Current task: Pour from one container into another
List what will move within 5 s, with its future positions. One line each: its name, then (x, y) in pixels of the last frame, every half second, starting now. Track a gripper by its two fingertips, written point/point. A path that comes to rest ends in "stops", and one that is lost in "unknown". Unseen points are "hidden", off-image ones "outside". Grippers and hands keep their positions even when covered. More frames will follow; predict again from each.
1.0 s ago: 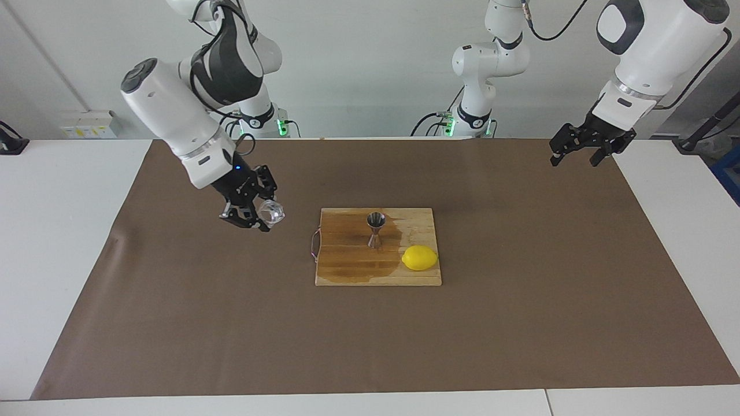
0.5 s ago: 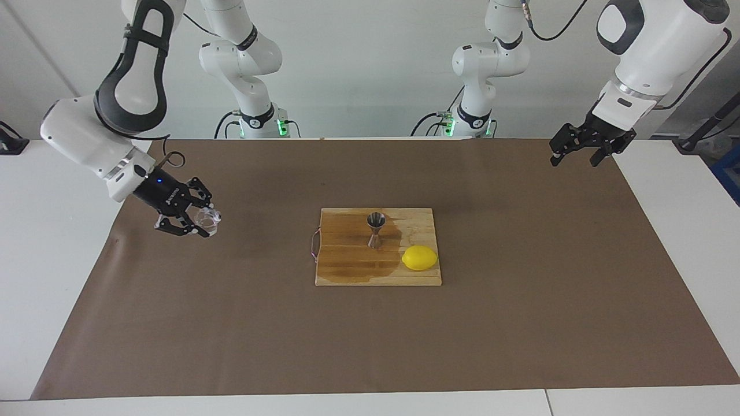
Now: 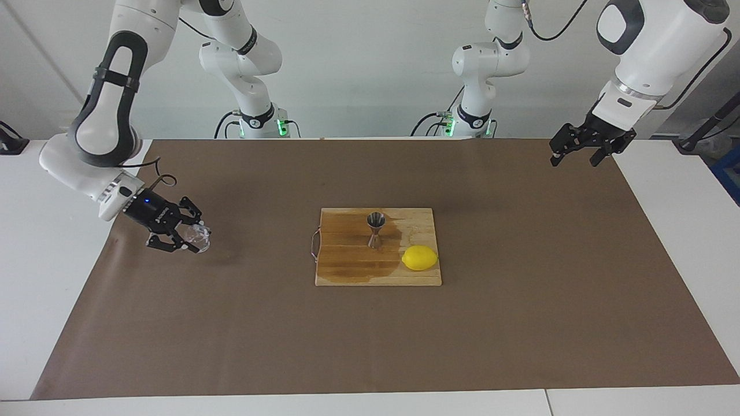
small clear glass: (198, 237) (205, 243) (202, 241) (199, 243) (200, 245) (205, 246) (209, 248) stops
robot's right gripper: (199, 251)/(210, 236) (210, 256)/(218, 242) (204, 253)/(212, 239) (200, 256)/(209, 242) (202, 258)/(210, 244) (207, 258)/(214, 245) (212, 260)/(220, 244) (209, 262)/(220, 241) (211, 256)/(224, 228) (185, 237)/(204, 203) (162, 236)/(194, 206)

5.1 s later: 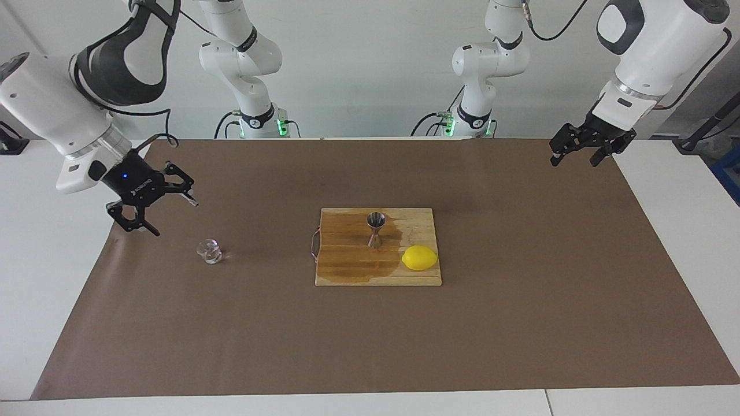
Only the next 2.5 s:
robot's right gripper: (159, 233)/(194, 206) (143, 215)/(188, 205) (139, 168)/(178, 171) (132, 138)/(173, 142) (128, 125)/(171, 129) (135, 139)/(179, 140)

